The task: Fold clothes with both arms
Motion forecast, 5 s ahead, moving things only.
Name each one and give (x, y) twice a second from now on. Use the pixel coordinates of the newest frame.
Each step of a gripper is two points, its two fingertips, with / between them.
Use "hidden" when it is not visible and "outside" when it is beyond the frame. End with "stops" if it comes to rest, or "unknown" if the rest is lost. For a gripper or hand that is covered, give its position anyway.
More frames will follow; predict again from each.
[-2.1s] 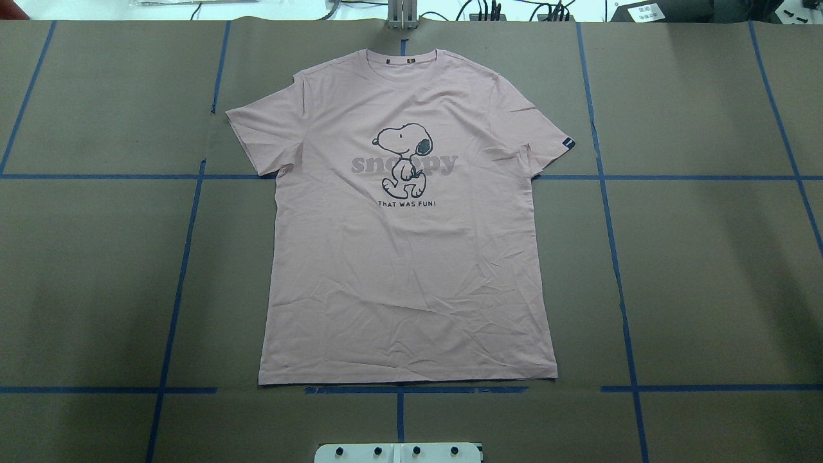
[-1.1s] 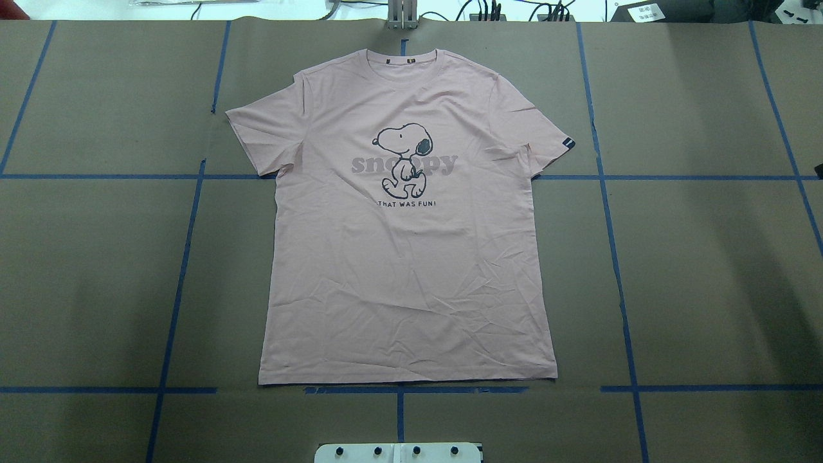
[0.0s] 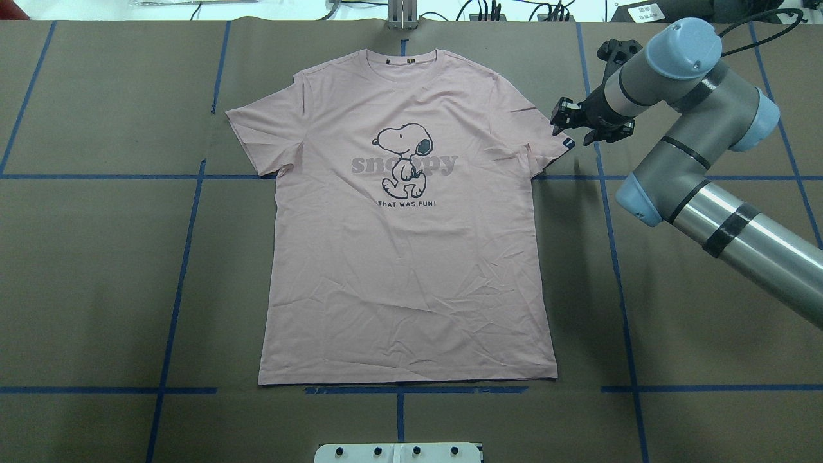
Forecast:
robot's right gripper: (555, 132)/(583, 141) (552, 130)/(579, 139) (552, 138)/(577, 146) (557, 141)/(575, 146) (564, 143)/(564, 143) (565, 141)/(565, 141) (558, 137)/(578, 143) (557, 139)/(580, 145) (565, 143)/(569, 145) (550, 133)/(551, 133) (494, 107)/(495, 108)

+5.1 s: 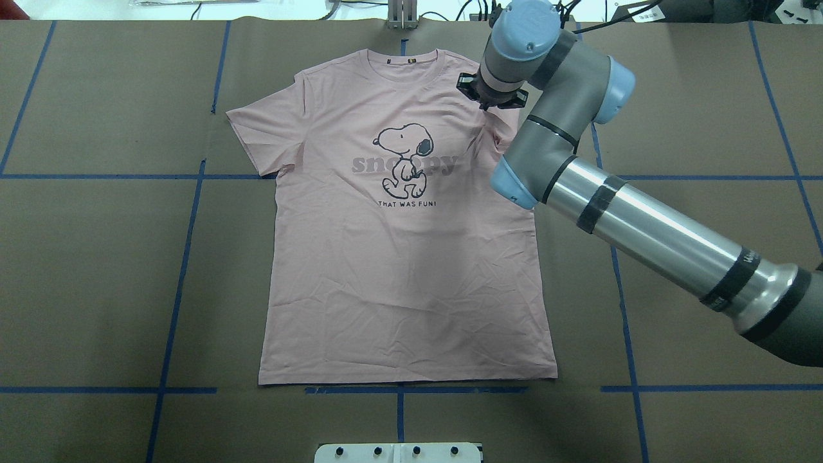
robot's left gripper: outside outside outside (12, 126)/(50, 122) (148, 116)/(192, 111) (201, 119)/(240, 115) (217, 119)/(249, 117) (221, 113)/(248, 112) (233, 111)/(240, 111) (266, 97)/(266, 97) (325, 103)/(326, 103)
robot's right gripper: (485, 107)/(486, 107) (461, 119)/(462, 119) (443, 122)/(462, 125) (447, 101)/(490, 113) (523, 114)/(567, 131) (550, 129)/(595, 147) (552, 130)/(597, 148) (551, 131)/(596, 148) (550, 130)/(594, 148) stops

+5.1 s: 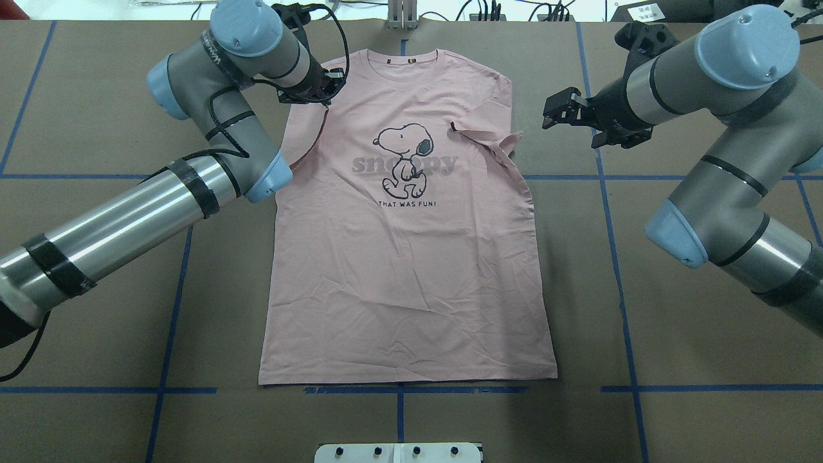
robot's left gripper: (327, 101)/(328, 101) (332, 94)/(333, 94) (338, 93)/(354, 88) (313, 135)/(346, 121) (295, 161)/(328, 148) (298, 169)/(332, 156) (301, 175)/(335, 162) (301, 176)/(336, 162) (304, 201)/(338, 186) (287, 312)/(326, 295) (251, 361)/(292, 343)
robot's right gripper: (545, 125)/(590, 142) (542, 123)/(587, 141) (525, 135)/(569, 155) (495, 208)/(537, 234) (503, 316)/(543, 340) (514, 356)/(551, 380) (524, 359)/(558, 381) (537, 364)/(550, 372) (541, 363)/(542, 363) stops

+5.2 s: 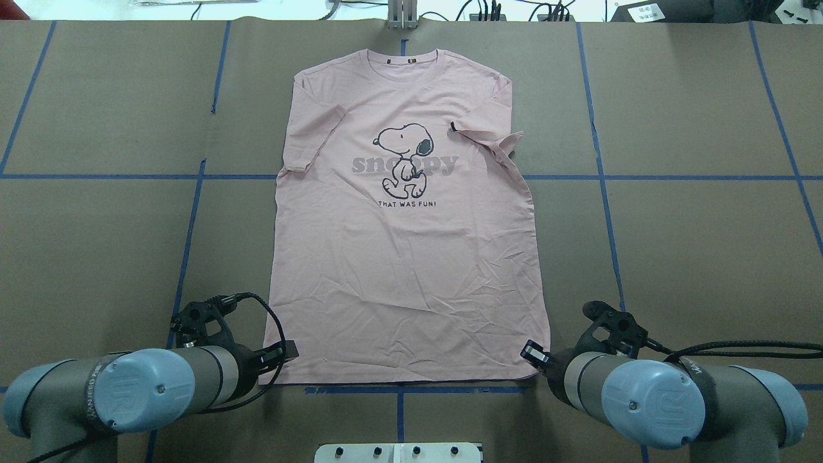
pink Snoopy T-shirt: (405, 224) (405, 224) (405, 225) (408, 238) (415, 252) (415, 215) (414, 200) (412, 185) (410, 170) stops
robot's left gripper: (251, 370)/(291, 353) (253, 375)/(288, 360) (271, 370)/(276, 368) (281, 388)/(282, 388) (278, 402)/(279, 401) (295, 247)/(296, 247) (282, 151)/(283, 150) (288, 115)/(289, 114) (281, 108)/(282, 107) (287, 110)/(290, 109) (287, 108)/(301, 100)
robot's right gripper: (539, 364)/(540, 364) (539, 364)/(540, 364) (538, 364)/(539, 365) (547, 385)/(548, 386) (567, 390)/(568, 390) (538, 256)/(539, 256) (548, 158)/(549, 159) (528, 105)/(529, 105) (525, 95)/(526, 95) (516, 101)/(521, 103) (507, 106)/(532, 118)

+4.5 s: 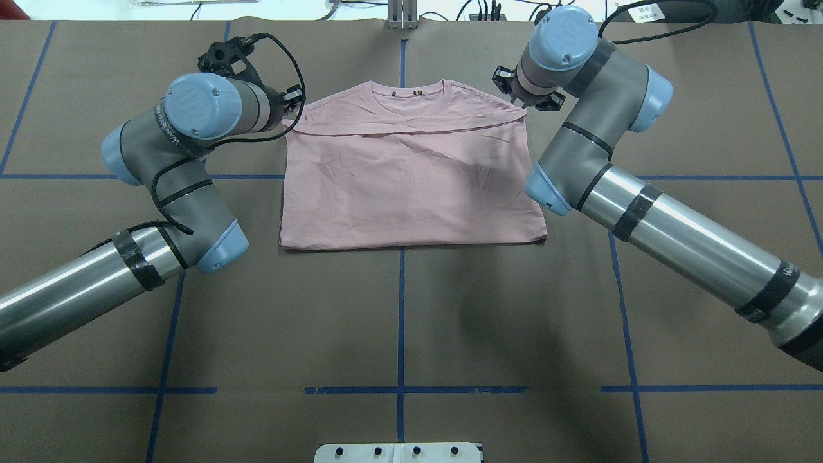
pink Snoopy T-shirt: (410, 170) (410, 170) (410, 170) (410, 170) (410, 170) (412, 175) (437, 218) (479, 289) (486, 319) stops
robot's left gripper: (287, 110)/(290, 108) (287, 107)/(302, 99) (283, 110)/(298, 102) (282, 112)/(298, 103) (282, 112)/(298, 104) (283, 114)/(298, 105) (285, 116)/(300, 108) (300, 121)/(316, 112) (325, 157)/(341, 145) (325, 208)/(341, 196) (318, 277)/(342, 264)
robot's right gripper: (515, 100)/(522, 103) (508, 109)/(533, 122) (527, 183)/(554, 200) (531, 222)/(559, 239) (533, 230)/(548, 240) (539, 235)/(539, 235) (559, 312)/(560, 312) (562, 443)/(563, 443) outside (509, 456)/outside (483, 363)/(533, 383)

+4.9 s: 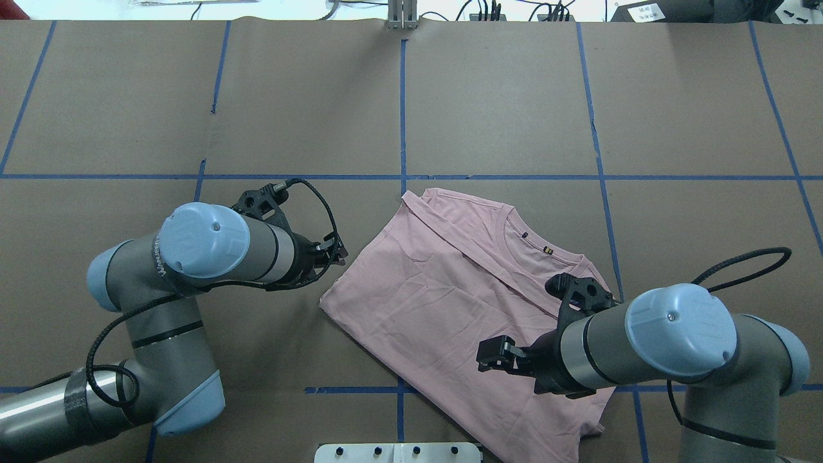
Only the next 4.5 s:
pink Snoopy T-shirt: (486, 319) (486, 319) (486, 319) (486, 319) (456, 299) (423, 269) (395, 229) stops
robot's left gripper: (319, 272)/(342, 259) (313, 297)/(339, 283) (314, 302)/(339, 290) (323, 298)/(324, 298) (304, 258)/(304, 258) (309, 150)/(310, 149) (308, 99)/(309, 99) (298, 121)/(317, 112) (303, 132)/(322, 121) (302, 133)/(322, 122)
robot's right gripper: (483, 369)/(534, 389) (488, 331)/(537, 353) (490, 319)/(539, 341) (491, 316)/(539, 339) (491, 313)/(539, 336) (489, 310)/(536, 333) (477, 300)/(521, 323) (439, 295)/(479, 322) (443, 307)/(477, 331) (452, 314)/(480, 333)

